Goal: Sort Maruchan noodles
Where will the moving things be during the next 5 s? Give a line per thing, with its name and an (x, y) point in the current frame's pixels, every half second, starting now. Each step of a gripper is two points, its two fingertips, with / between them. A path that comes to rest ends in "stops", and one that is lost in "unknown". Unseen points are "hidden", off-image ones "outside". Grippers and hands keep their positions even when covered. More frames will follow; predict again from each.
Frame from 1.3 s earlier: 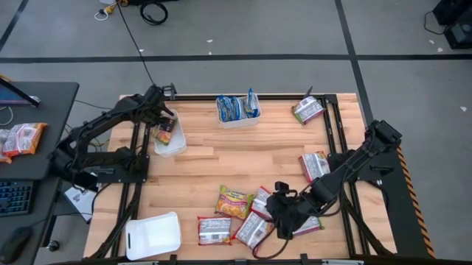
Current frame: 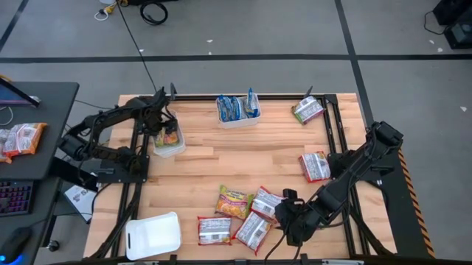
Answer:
green and pink noodle packet: (167, 132) (167, 125) (167, 118) (167, 112) (167, 111) (167, 113) stops
robot's left gripper: (157, 135)/(169, 134) (163, 132)/(167, 132) (159, 117)/(160, 118) (163, 104)/(164, 105) (158, 108)/(159, 110) (166, 110)/(167, 112) (163, 107)/(165, 113) (161, 105)/(167, 117) (199, 144)/(207, 156) (238, 186)/(241, 200) (235, 188)/(234, 200)
robot's right gripper: (276, 228)/(275, 215) (277, 225)/(276, 212) (265, 220)/(262, 206) (259, 211)/(257, 197) (264, 216)/(261, 203) (254, 216)/(249, 202) (251, 210)/(245, 196) (253, 209)/(248, 195) (261, 231)/(254, 216) (273, 232)/(269, 218) (284, 235)/(280, 220)

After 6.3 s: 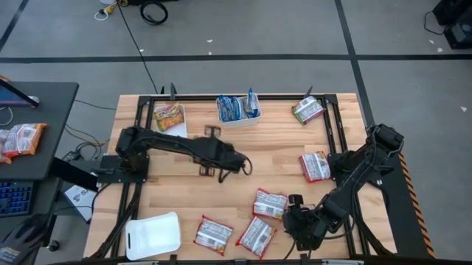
robot's left gripper: (210, 145)/(210, 145) (170, 111)/(170, 112) (163, 117)/(163, 118) (169, 114)/(169, 114) (173, 109)/(175, 112) (164, 105)/(172, 112) (165, 128)/(173, 131) (177, 129)/(182, 129) (174, 129)/(179, 129) (169, 121)/(180, 120) (163, 126)/(175, 126)
robot's right gripper: (285, 232)/(283, 219) (289, 237)/(287, 224) (285, 235)/(284, 223) (289, 243)/(286, 231) (287, 244)/(285, 231) (287, 245)/(284, 232) (294, 251)/(290, 238) (293, 255)/(289, 242) (292, 255)/(288, 242) (289, 246)/(285, 234) (277, 234)/(274, 222)

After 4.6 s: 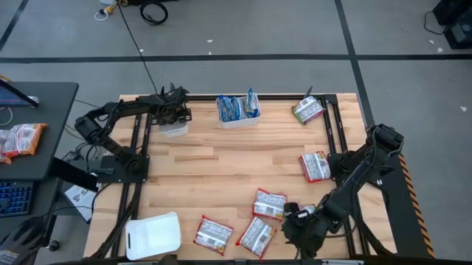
white plastic bin: (172, 118) (169, 123) (165, 127) (167, 140) (169, 151) stops
green and pink noodle packet: (170, 107) (168, 112) (166, 116) (167, 127) (169, 139) stops
green and pink noodle packet: hidden hidden hidden (167, 134) (170, 146) stops
green and pink noodle packet: (308, 110) (308, 110) (308, 110) (308, 110) (308, 110) (308, 110) (307, 110) (297, 120) (291, 146) (287, 177) (248, 184)
red noodle packet: (270, 205) (270, 205) (270, 205) (270, 205) (270, 205) (270, 205) (270, 205) (270, 205) (269, 206) (268, 207) (254, 212)
red noodle packet: (315, 166) (315, 166) (315, 166) (315, 166) (315, 166) (315, 166) (315, 166) (315, 166) (315, 175) (315, 185) (315, 187)
robot's left gripper: (169, 121)/(180, 120) (158, 128)/(171, 129) (149, 139)/(161, 142) (158, 152)/(171, 155) (152, 167)/(165, 172) (185, 154)/(195, 162) (189, 167)/(196, 182) (192, 174)/(198, 189) (199, 184)/(202, 201) (219, 196)/(219, 212) (232, 184)/(228, 197)
robot's right gripper: (286, 243)/(282, 231) (276, 232)/(272, 221) (269, 224)/(265, 213) (272, 228)/(267, 217) (286, 201)/(284, 191) (296, 131)/(299, 123) (303, 114)/(310, 110) (296, 125)/(303, 122) (293, 186)/(296, 179) (300, 189)/(301, 181) (256, 182)/(254, 174)

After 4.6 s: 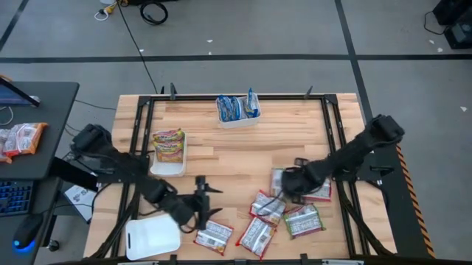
green and pink noodle packet: (286, 183) (239, 184) (237, 184) (237, 184) (237, 184) (234, 179) (231, 182) (220, 165) (222, 166) (233, 178) (241, 173)
red noodle packet: (268, 208) (251, 213) stops
robot's left gripper: (223, 192)/(223, 208) (232, 186)/(228, 198) (230, 187)/(230, 201) (222, 187)/(226, 201) (237, 189)/(239, 203) (235, 180)/(236, 192) (232, 183)/(232, 184) (198, 157)/(198, 158) (217, 164)/(217, 164) (228, 175)/(228, 176) (230, 165)/(229, 165)
robot's right gripper: (293, 187)/(294, 178) (256, 182)/(254, 173) (259, 178)/(260, 168) (259, 195)/(256, 183) (263, 196)/(260, 184) (272, 199)/(270, 189) (275, 199)/(272, 189) (275, 200)/(273, 189) (246, 187)/(247, 174) (243, 200)/(240, 179) (239, 184)/(238, 165)

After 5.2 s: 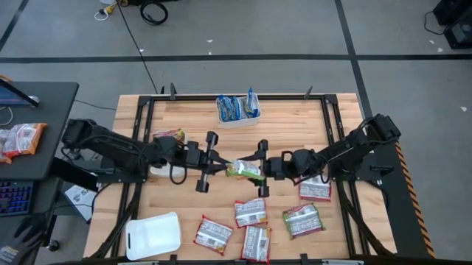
green and pink noodle packet: (245, 170) (244, 161) (245, 166) (242, 166) (239, 166) (237, 166) (235, 166) (232, 166) (227, 167) (222, 168) (217, 169)
robot's left gripper: (235, 165)/(235, 166) (234, 152)/(234, 161) (248, 163)/(247, 178) (249, 163)/(249, 176) (241, 161)/(241, 169) (234, 169)/(234, 178) (232, 165)/(231, 174) (234, 157)/(236, 173) (224, 161)/(225, 178) (224, 167)/(224, 177) (214, 164)/(214, 171)
robot's right gripper: (237, 173)/(237, 159) (246, 163)/(248, 154) (256, 169)/(257, 161) (249, 173)/(250, 165) (247, 175)/(248, 163) (238, 183)/(239, 168) (237, 180)/(236, 164) (234, 172)/(234, 168) (232, 175)/(231, 172) (226, 177)/(226, 173) (230, 181)/(229, 173)

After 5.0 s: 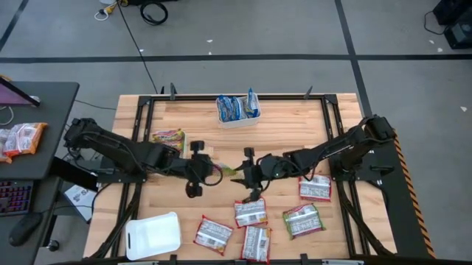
white plastic bin: (169, 154) (169, 154) (170, 153) (174, 153) (178, 152) (174, 150) (167, 147) (166, 146) stops
green and pink noodle packet: (169, 141) (169, 141) (169, 141) (171, 140) (173, 139) (170, 136) (163, 133) stops
green and pink noodle packet: (170, 149) (170, 149) (170, 148) (173, 147) (175, 145) (172, 142) (165, 140) stops
green and pink noodle packet: (217, 169) (176, 156) (169, 155) (173, 156) (178, 155) (174, 154) (167, 151) (166, 149) stops
robot's left gripper: (214, 164)/(214, 171) (166, 160)/(167, 167) (166, 159)/(167, 165) (179, 160)/(180, 166) (187, 154)/(190, 160) (173, 152)/(178, 159) (157, 143)/(163, 151) (157, 142)/(163, 152) (155, 144)/(161, 154) (192, 177)/(193, 188) (204, 193)/(202, 206)
robot's right gripper: (230, 181)/(229, 173) (242, 188)/(241, 180) (239, 183)/(239, 176) (238, 184)/(238, 177) (228, 184)/(228, 177) (206, 175)/(206, 167) (202, 180)/(202, 169) (204, 194)/(204, 183) (211, 204)/(210, 192) (270, 212)/(270, 199) (306, 247)/(305, 235)

